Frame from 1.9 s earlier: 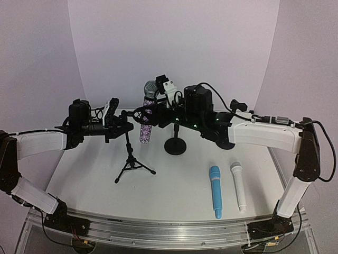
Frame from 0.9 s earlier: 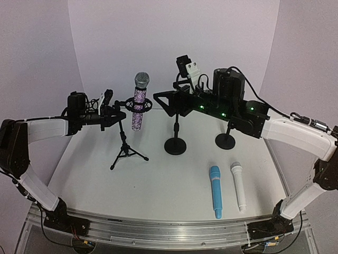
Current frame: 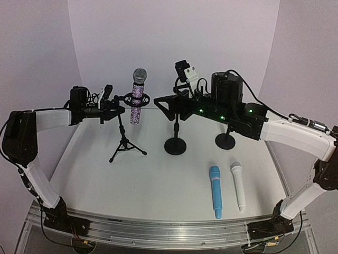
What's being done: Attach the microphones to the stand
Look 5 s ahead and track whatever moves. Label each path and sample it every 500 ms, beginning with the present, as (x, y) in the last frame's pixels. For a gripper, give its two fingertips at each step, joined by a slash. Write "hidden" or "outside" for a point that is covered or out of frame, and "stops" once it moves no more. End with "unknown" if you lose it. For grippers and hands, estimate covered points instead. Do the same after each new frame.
black round-base microphone stand: (177, 128) (177, 128) (177, 128) (178, 127) (179, 127) (176, 133) (165, 150) (158, 161) stops
robot's left gripper: (123, 109)/(124, 111) (121, 110)/(123, 114) (119, 109)/(121, 119) (111, 113)/(114, 124) (110, 114)/(113, 125) (109, 111)/(112, 121) (108, 110)/(110, 121) (113, 114)/(115, 126) (118, 115)/(119, 129) (129, 117)/(128, 135) (142, 119)/(141, 137)
robot's right gripper: (155, 101)/(174, 90) (156, 100)/(175, 90) (178, 110)/(197, 106) (178, 124)/(192, 120) (172, 117)/(182, 114) (179, 115)/(181, 115) (150, 147)/(152, 146) (151, 149)/(156, 147) (144, 158)/(166, 148) (169, 184)/(189, 171) (216, 176)/(237, 179)

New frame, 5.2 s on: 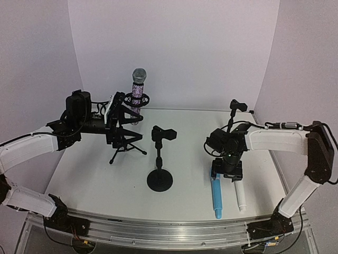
blue microphone: (216, 191) (216, 191) (216, 192) (219, 186) (219, 150) (215, 143) (215, 146) (217, 145) (217, 144) (209, 131) (191, 112)
robot's left gripper: (142, 118)/(141, 136) (142, 117)/(142, 135) (142, 117)/(141, 135) (142, 118)/(142, 135) (152, 124)/(153, 144) (158, 123)/(158, 140) (159, 124)/(158, 139) (159, 126)/(158, 138) (158, 126)/(158, 137) stops
robot's right gripper: (215, 178)/(232, 181) (209, 185)/(221, 186) (211, 187)/(219, 188) (214, 182)/(221, 182) (213, 139)/(220, 140) (209, 138)/(216, 138) (209, 141)/(216, 141) (210, 140)/(217, 140) (210, 138)/(217, 139) (201, 125)/(207, 124) (182, 108)/(187, 104)

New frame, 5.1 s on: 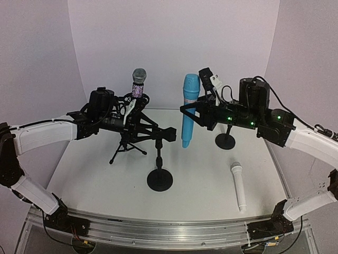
blue microphone: (189, 109) (181, 118) (177, 118) (172, 118) (171, 119) (171, 122) (171, 124) (168, 122) (171, 129) (173, 137) (173, 140)
robot's right gripper: (182, 108)/(186, 104) (175, 119)/(179, 114) (169, 119)/(173, 114) (163, 116)/(167, 112) (164, 117)/(168, 113) (163, 118)/(167, 114) (163, 123)/(167, 119) (159, 120)/(164, 116) (156, 124)/(164, 118) (157, 132)/(167, 123) (161, 128)/(166, 123)

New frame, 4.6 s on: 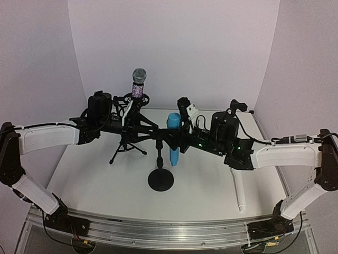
blue microphone: (174, 139) (173, 141) (171, 138) (171, 135) (171, 133) (170, 131) (168, 131) (168, 132) (171, 132) stops
robot's left gripper: (157, 128)/(156, 135) (157, 128)/(156, 135) (156, 128)/(154, 135) (156, 128)/(154, 136) (156, 127)/(154, 135) (155, 127)/(154, 134) (154, 127)/(153, 134) (157, 129)/(152, 147) (156, 128)/(154, 146) (154, 135)/(154, 152) (157, 139)/(159, 150)
robot's right gripper: (158, 131)/(167, 123) (160, 128)/(166, 123) (157, 127)/(164, 121) (154, 122)/(160, 116) (153, 116)/(159, 110) (155, 112)/(162, 107) (156, 111)/(162, 106) (155, 113)/(162, 108) (155, 115)/(164, 108) (156, 116)/(171, 105) (179, 107)/(197, 97)

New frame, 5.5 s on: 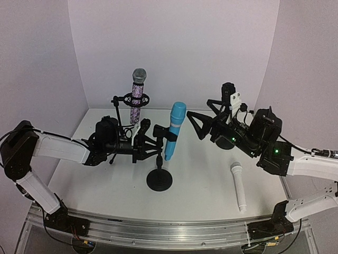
black round-base microphone stand: (161, 160) (163, 160) (171, 152) (176, 143) (175, 139) stops
blue microphone: (174, 130) (177, 129) (184, 121) (189, 113) (189, 110) stops
robot's left gripper: (160, 145)/(161, 150) (160, 148)/(160, 150) (170, 140)/(171, 142) (175, 127)/(176, 129) (175, 126)/(175, 128) (175, 125)/(176, 127) (173, 124)/(176, 131) (167, 127)/(170, 140) (161, 130)/(164, 144) (159, 129)/(163, 143) (157, 128)/(161, 142)
robot's right gripper: (188, 113)/(208, 102) (193, 112)/(214, 100) (199, 112)/(220, 100) (208, 116)/(229, 104) (208, 121)/(230, 110) (216, 124)/(238, 119) (221, 124)/(243, 123) (235, 122)/(249, 123) (229, 116)/(240, 116) (228, 115)/(236, 116) (229, 113)/(233, 114)

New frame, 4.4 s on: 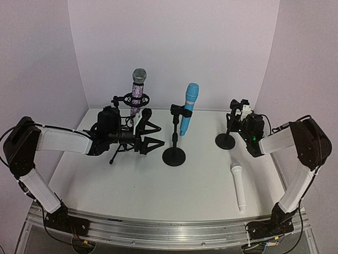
black round-base microphone stand: (230, 126) (226, 129) (222, 132) (210, 140) (182, 161) (169, 173) (170, 178) (173, 180) stops
robot's left gripper: (160, 129)/(163, 143) (157, 128)/(161, 142) (156, 127)/(160, 140) (151, 127)/(155, 141) (148, 125)/(152, 141) (148, 126)/(151, 141) (148, 126)/(151, 141) (148, 126)/(151, 142) (148, 126)/(150, 144) (149, 131)/(149, 150) (149, 133)/(149, 153)
robot's right gripper: (228, 114)/(237, 115) (229, 113)/(233, 114) (227, 115)/(231, 115) (216, 125)/(221, 124) (174, 156)/(180, 154) (166, 156)/(172, 154) (167, 166)/(173, 165) (157, 174)/(179, 166) (183, 208)/(202, 195) (228, 174)/(247, 180) (231, 176)/(246, 179)

